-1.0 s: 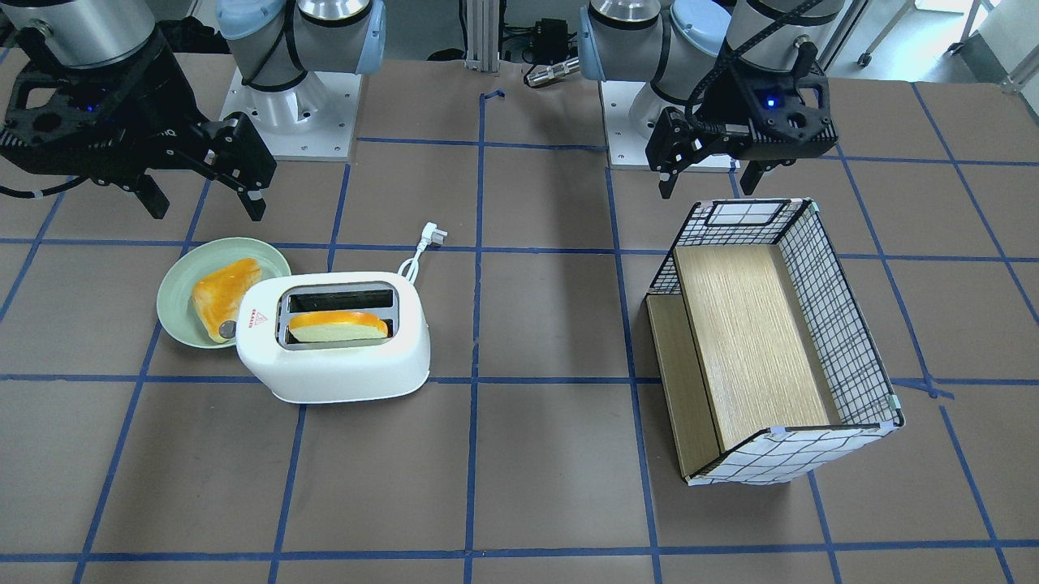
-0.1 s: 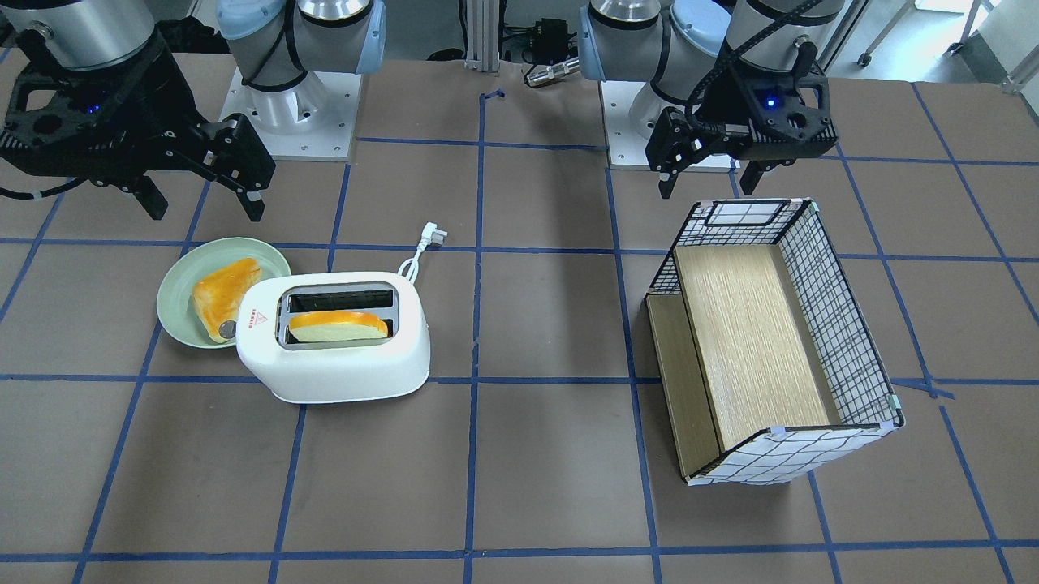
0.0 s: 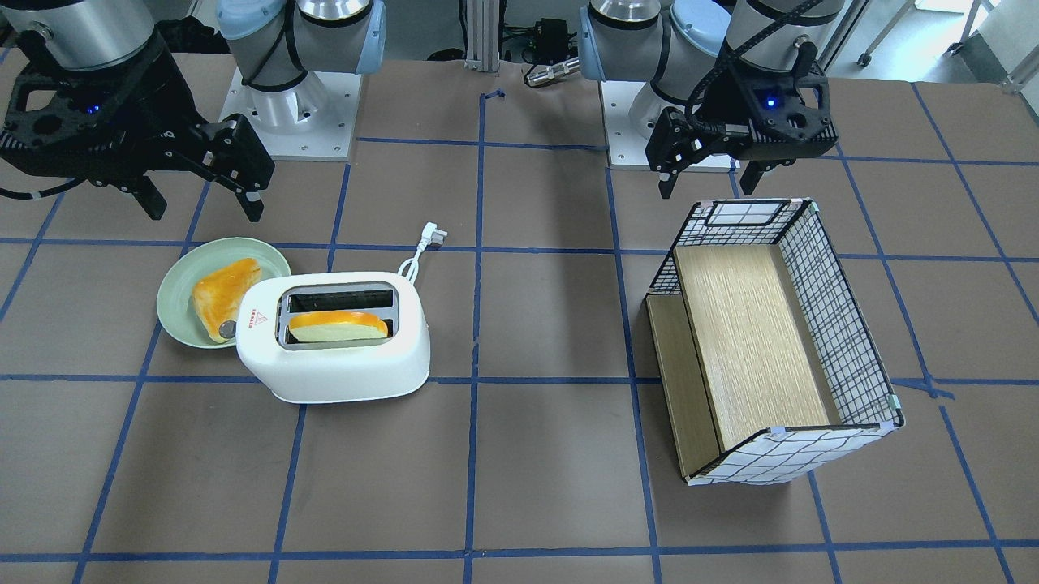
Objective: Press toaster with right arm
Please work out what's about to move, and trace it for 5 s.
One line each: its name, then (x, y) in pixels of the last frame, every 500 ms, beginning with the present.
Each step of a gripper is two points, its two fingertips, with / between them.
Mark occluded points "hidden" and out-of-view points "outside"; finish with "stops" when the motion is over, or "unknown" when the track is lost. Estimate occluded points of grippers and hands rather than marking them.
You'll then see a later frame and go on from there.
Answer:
robot's right gripper: (256, 217)/(167, 215) (214, 222)/(118, 224) (135, 265)/(106, 268) (175, 304)/(175, 304) (198, 332)/(198, 332) (222, 339)/(222, 339) (229, 336)/(229, 337) (236, 335)/(235, 335) (236, 335)/(236, 335) (233, 336)/(233, 336) (226, 330)/(226, 330)

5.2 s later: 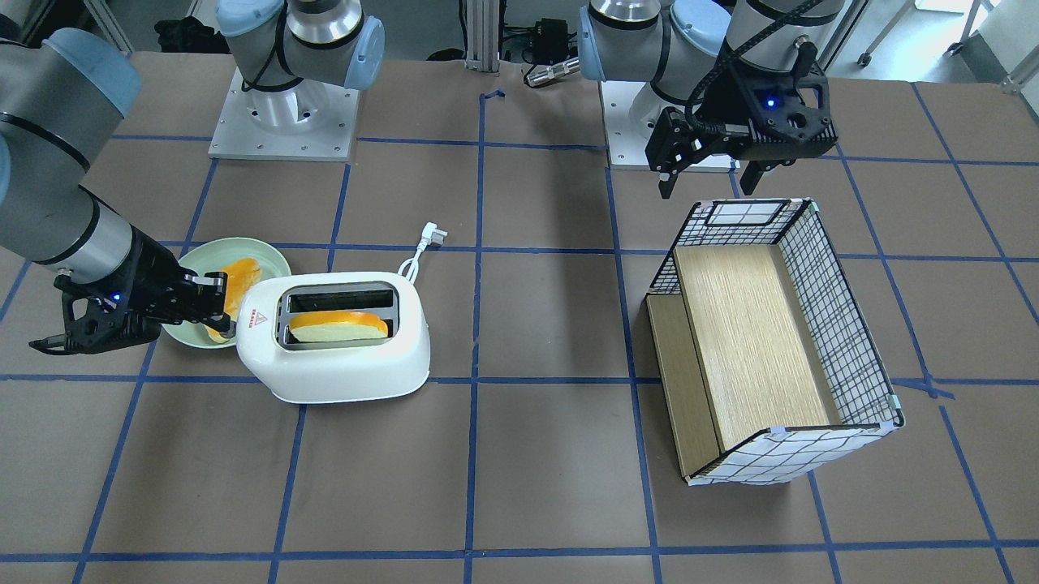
robot's right gripper: (229, 325)/(229, 325) (234, 324)/(234, 324) (239, 331)/(239, 331) (238, 345)/(238, 345) (236, 348)/(236, 348) (211, 325)/(210, 325) (142, 265)/(140, 265) (77, 242)/(23, 244) (153, 248)/(54, 243) (217, 239)/(120, 238) (248, 229)/(154, 233)

